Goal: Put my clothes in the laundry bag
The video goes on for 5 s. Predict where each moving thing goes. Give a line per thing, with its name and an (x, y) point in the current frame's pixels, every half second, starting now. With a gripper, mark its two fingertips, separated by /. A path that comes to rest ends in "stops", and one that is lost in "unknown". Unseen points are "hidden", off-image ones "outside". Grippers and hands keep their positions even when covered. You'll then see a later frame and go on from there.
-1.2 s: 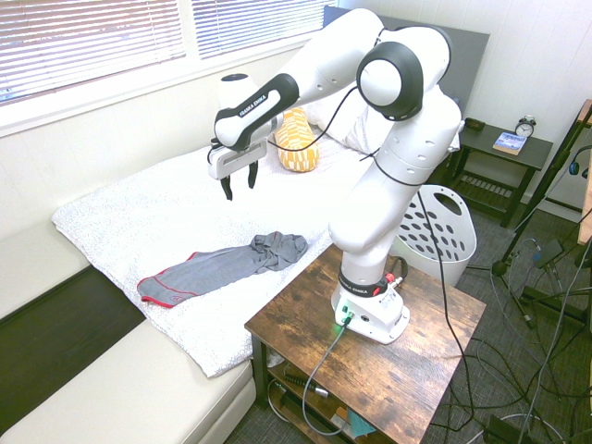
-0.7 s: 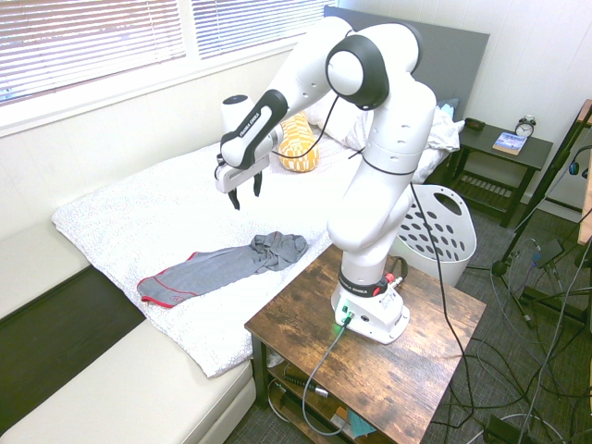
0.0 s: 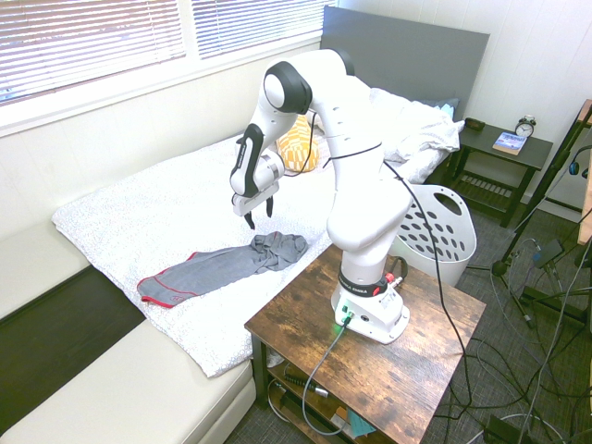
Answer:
gray shirt with red trim: (222, 267) (222, 267) (222, 267) (222, 267) (222, 267) (222, 267) (222, 267) (227, 261) (239, 227) (282, 158) (314, 123)
robot gripper: (253, 229)/(270, 217) (256, 240)/(271, 228) (262, 246)/(276, 233) (265, 251)/(280, 238) (266, 252)/(279, 241) (269, 250)/(278, 242) (270, 247)/(274, 242) (260, 219)/(263, 216) (256, 152)/(261, 150) (277, 75)/(281, 73) (325, 18)/(330, 16)

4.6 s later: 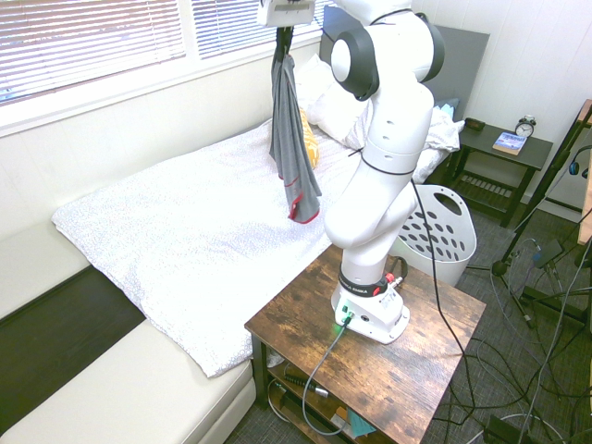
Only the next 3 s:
gray shirt with red trim: (292, 142) (319, 118) (380, 109) (399, 150) (413, 179) hidden hidden
robot gripper: (282, 59)/(287, 57) (336, 7)/(341, 5) outside outside (418, 134)/(422, 134) (411, 202)/(420, 204) (403, 202)/(421, 208)

